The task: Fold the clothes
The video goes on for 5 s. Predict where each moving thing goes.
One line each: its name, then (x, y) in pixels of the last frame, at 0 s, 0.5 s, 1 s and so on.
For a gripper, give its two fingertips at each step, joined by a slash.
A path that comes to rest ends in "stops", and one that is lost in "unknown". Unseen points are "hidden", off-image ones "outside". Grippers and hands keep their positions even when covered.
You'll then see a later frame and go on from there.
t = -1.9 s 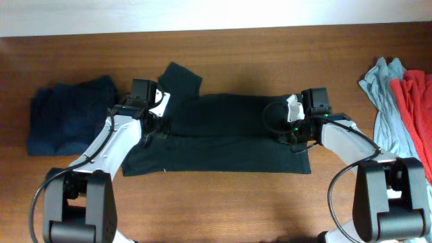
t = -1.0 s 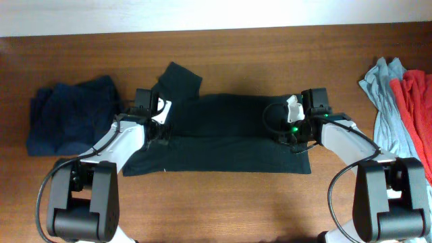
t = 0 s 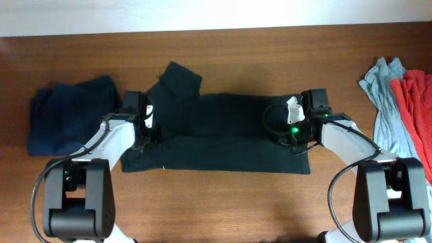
dark green t-shirt: (215, 130) (215, 128) (215, 128) (220, 129) (224, 130) stops
robot's left gripper: (148, 142)/(150, 141) (147, 128)/(151, 127) (142, 136)/(150, 135) (134, 139)/(145, 138) (147, 133)/(159, 132) (147, 108)/(160, 107) (157, 140)/(160, 140) (159, 116)/(162, 116) (159, 126)/(170, 126) (164, 130)/(164, 130) (169, 111)/(171, 112)
robot's right gripper: (271, 137)/(271, 138) (271, 139)/(272, 139) (276, 150)/(278, 150) (301, 162)/(301, 162) (311, 164)/(311, 164) stops

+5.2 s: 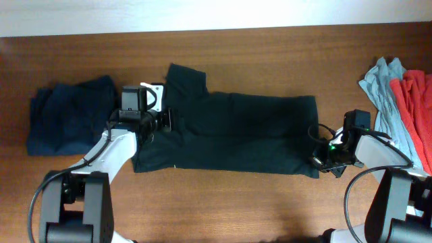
robot's left gripper: (163, 112)/(176, 113) (126, 141)/(143, 135) (138, 148)/(139, 148) (129, 145)/(131, 144) (127, 96)/(141, 91) (166, 74)/(182, 73) (166, 68)/(180, 69) (180, 73)/(180, 73) (165, 65)/(165, 65) (176, 70)/(176, 70) (180, 73)/(180, 73)
robot's right gripper: (310, 164)/(311, 164) (310, 164)/(311, 165) (308, 163)/(310, 165) (313, 162)/(314, 164) (310, 115)/(321, 123) (305, 118)/(315, 126) (305, 118)/(315, 126) (305, 118)/(316, 126) (320, 103)/(334, 111) (317, 94)/(327, 101) (311, 94)/(315, 97)

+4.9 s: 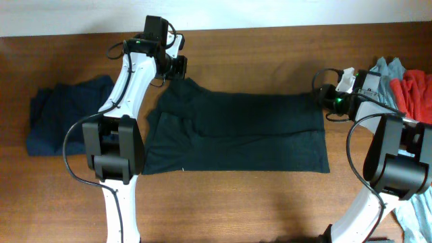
dark green t-shirt: (232, 131) (232, 131) (231, 135) (230, 143) (231, 149) stops
robot's left gripper: (180, 72)/(180, 72) (180, 71)/(180, 71) (169, 87)/(169, 87) (162, 110)/(162, 110) (155, 119)/(156, 119) (153, 121)/(156, 122) (141, 118)/(167, 126) (138, 117)/(166, 119) (138, 122)/(165, 120) (162, 137)/(180, 131) (170, 133)/(186, 134)
robot's right gripper: (311, 93)/(317, 97) (313, 99)/(313, 99) (322, 104)/(322, 104) (330, 138)/(330, 138) (335, 146)/(335, 146) (335, 147)/(336, 148) (328, 143)/(346, 155) (319, 135)/(335, 146) (314, 134)/(330, 146) stops

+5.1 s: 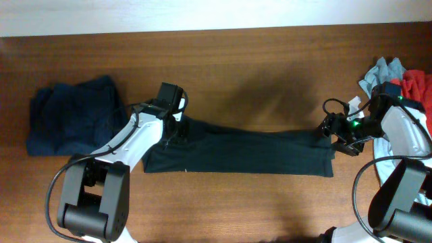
robot's left gripper: (167, 133)/(184, 134) (163, 129)/(181, 132) (173, 128)/(187, 132) (179, 136)/(179, 136) (173, 147)/(174, 148) (170, 147)/(176, 149) (171, 144)/(177, 146) (171, 143)/(177, 145) (171, 142)/(178, 145) (171, 142)/(177, 144) (169, 129)/(190, 135)
robot's right gripper: (313, 133)/(330, 146) (313, 133)/(330, 146) (313, 133)/(330, 146) (313, 134)/(330, 147) (313, 134)/(330, 147) (314, 137)/(327, 147) (307, 143)/(311, 145) (307, 169)/(307, 169) (309, 139)/(309, 139) (301, 163)/(301, 163) (292, 140)/(292, 140)

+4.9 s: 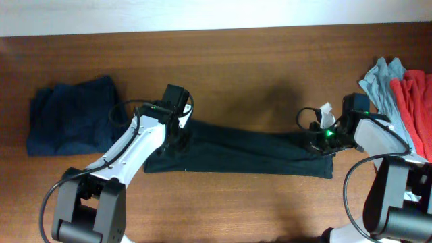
robot's left gripper: (165, 136)/(185, 142) (183, 132)/(187, 133) (187, 165)/(187, 165) (182, 126)/(184, 127) (181, 145)/(181, 145) (181, 146)/(183, 146) (177, 145)/(186, 148) (180, 152)/(181, 152) (185, 173)/(192, 174) (192, 151)/(198, 152) (194, 158)/(194, 158)
robot's right gripper: (296, 143)/(297, 143) (272, 138)/(272, 138) stops

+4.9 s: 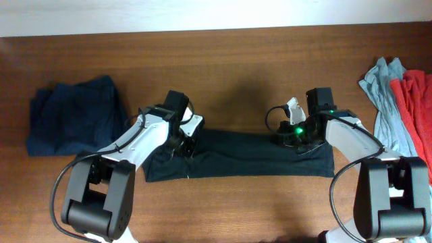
dark green t-shirt: (238, 154) (238, 154) (238, 154) (238, 154) (238, 154) (238, 154) (237, 154) (237, 153) (237, 153) (234, 152) (227, 151)
robot's left gripper: (192, 153)/(192, 153) (191, 172)/(191, 172) (175, 151)/(183, 153) (176, 161)/(179, 162) (170, 160)/(176, 161) (171, 152)/(187, 154) (179, 157)/(185, 158) (165, 161)/(165, 161) (155, 164)/(161, 164) (160, 131)/(162, 131) (158, 130)/(158, 130)
robot's right gripper: (272, 140)/(272, 140) (272, 141)/(272, 141) (272, 141)/(272, 141) (272, 141)/(272, 141) (272, 141)/(272, 141) (272, 141)/(272, 141) (272, 141)/(272, 141) (272, 141)/(272, 141) (271, 141)/(273, 141) (271, 142)/(277, 143) (280, 144)/(282, 144)

